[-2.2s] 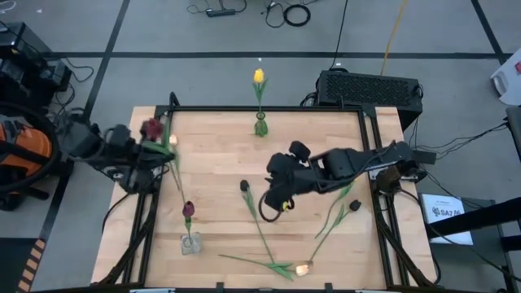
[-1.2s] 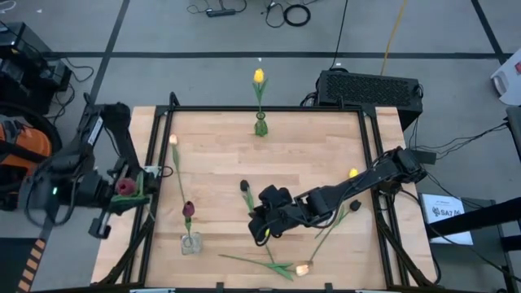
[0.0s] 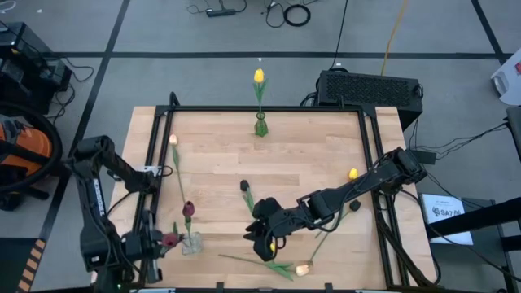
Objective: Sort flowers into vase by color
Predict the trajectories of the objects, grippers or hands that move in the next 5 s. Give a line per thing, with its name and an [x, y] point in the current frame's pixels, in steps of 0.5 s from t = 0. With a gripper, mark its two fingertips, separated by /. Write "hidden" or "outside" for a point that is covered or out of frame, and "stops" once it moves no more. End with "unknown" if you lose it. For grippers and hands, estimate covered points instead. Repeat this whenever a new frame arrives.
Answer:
dark red tulip: [173, 239] [181, 256] [187, 260] [196, 260] [197, 259] [195, 257] stops
robot's left gripper: [184, 238]/[184, 238] [188, 244]/[189, 247] [191, 249]/[192, 253] [196, 245]/[197, 254] [197, 246]/[198, 254] [195, 247]/[196, 255] [191, 247]/[192, 254] [189, 249]/[190, 256] [180, 253]/[180, 260] [172, 208]/[171, 215] [173, 176]/[172, 183]
robot's right gripper: [244, 237]/[246, 232] [244, 238]/[246, 232] [244, 237]/[246, 231] [244, 236]/[246, 230] [243, 234]/[245, 228] [243, 234]/[245, 228] [243, 234]/[245, 228] [243, 234]/[245, 228] [243, 234]/[245, 229] [243, 234]/[245, 228] [247, 208]/[251, 204]

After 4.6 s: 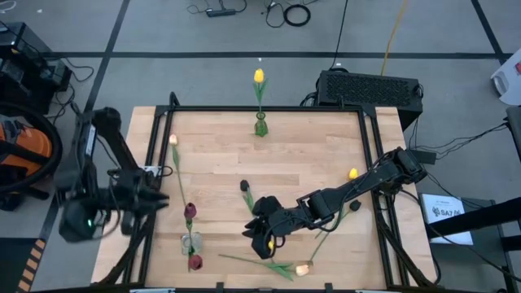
yellow tulip: [336, 200] [336, 200] [336, 200] [336, 200] [336, 200] [337, 200] [337, 199] [329, 171] [322, 112] [287, 88] [259, 81]
black tulip: [335, 226] [335, 226] [335, 226] [335, 226] [335, 226] [335, 226] [335, 226] [357, 237] stops
robot's left gripper: [170, 196]/[170, 203] [175, 175]/[174, 183] [199, 185]/[197, 194] [211, 161]/[209, 168] [215, 144]/[213, 151] [214, 144]/[213, 151] [214, 136]/[214, 143] [215, 117]/[217, 123] [231, 121]/[233, 126] [226, 127]/[228, 131] [209, 125]/[211, 129]
robot's right gripper: [243, 233]/[245, 227] [249, 203]/[254, 200] [263, 202]/[268, 201] [290, 237]/[296, 238] [321, 231]/[327, 231] [333, 209]/[339, 211] [339, 194]/[344, 195] [326, 170]/[327, 170] [316, 119]/[316, 119] [287, 95]/[287, 95] [255, 85]/[255, 85]

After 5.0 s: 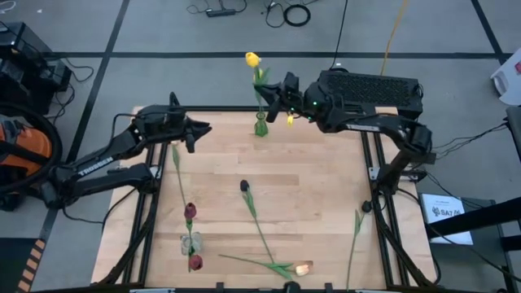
yellow tulip: [259, 81] [258, 83] [256, 84] [256, 87] [273, 83] [288, 82] [285, 85] [273, 86] [266, 92] [263, 97] [262, 101]
robot's right gripper: [255, 85]/[255, 85] [254, 83]/[254, 83] [253, 87]/[253, 87] [252, 89]/[252, 89] [256, 84]/[256, 84] [298, 91]/[298, 91] [279, 91]/[279, 91] [268, 91]/[268, 91] [265, 96]/[265, 96] [261, 107]/[261, 106] [261, 109]/[261, 108]

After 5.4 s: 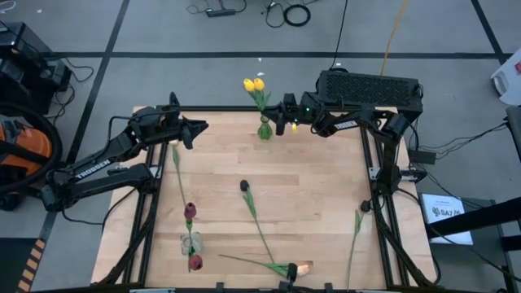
peach tulip: [177, 166] [177, 166] [177, 166] [177, 166] [177, 166] [180, 160] [186, 146] [191, 98] [210, 105] [214, 106] [216, 108]
robot's left gripper: [205, 122]/[207, 125] [205, 121]/[207, 124] [197, 127]/[201, 128] [175, 151]/[181, 150] [170, 159]/[176, 159] [175, 164]/[178, 164] [186, 143]/[187, 143] [193, 99]/[193, 99] [214, 106]/[214, 106] stops
robot's right gripper: [261, 112]/[262, 110] [272, 103]/[276, 97] [296, 104]/[302, 99] [296, 104]/[302, 99] [297, 106]/[303, 101] [298, 107]/[303, 102] [296, 107]/[302, 102] [280, 111]/[282, 107] [245, 100]/[246, 94] [221, 110]/[223, 101] [214, 110]/[217, 98]

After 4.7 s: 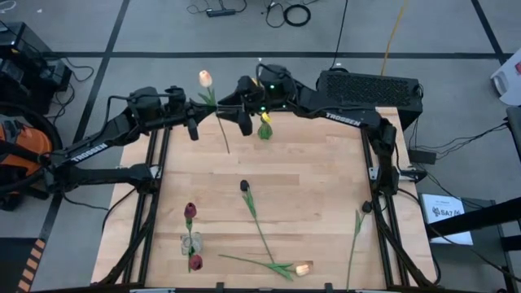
peach tulip: [214, 106] [217, 109] [221, 112] [221, 111] [239, 101] [275, 103] [282, 94] [276, 88] [274, 90] [266, 99] [263, 103]
robot's left gripper: [215, 107]/[215, 107] [218, 111]/[218, 111] [222, 114]/[222, 114] [222, 113]/[222, 115] [209, 100]/[212, 110] [180, 96]/[185, 105] stops
robot's right gripper: [217, 115]/[218, 104] [213, 111]/[215, 100] [212, 109]/[214, 102] [214, 107]/[214, 107] [226, 95]/[226, 95] [269, 97]/[269, 97] [280, 87]/[280, 87] [273, 80]/[273, 80] [272, 82]/[272, 82] [258, 97]/[258, 97] [257, 101]/[257, 100]

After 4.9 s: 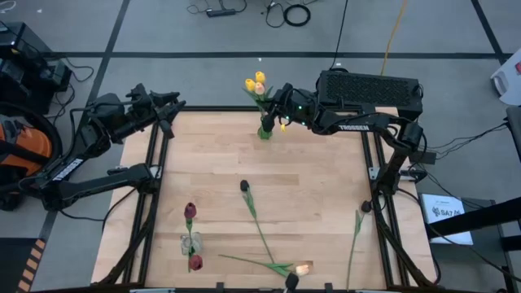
robot's left gripper: [180, 94]/[186, 102] [180, 94]/[186, 102] [176, 90]/[183, 98] [190, 108]/[194, 113] [203, 120]/[206, 127] [201, 131]/[204, 138] [202, 150]/[203, 158] [183, 145]/[184, 153] [179, 151]/[180, 160] stops
robot's right gripper: [257, 101]/[257, 101] [258, 102]/[261, 97] [282, 98]/[289, 91] [308, 131]/[315, 129] [316, 158]/[321, 154] [303, 165]/[308, 162] [295, 187]/[298, 187] [296, 212]/[297, 212] [268, 214]/[269, 214] [251, 214]/[259, 212] [251, 228]/[260, 226]

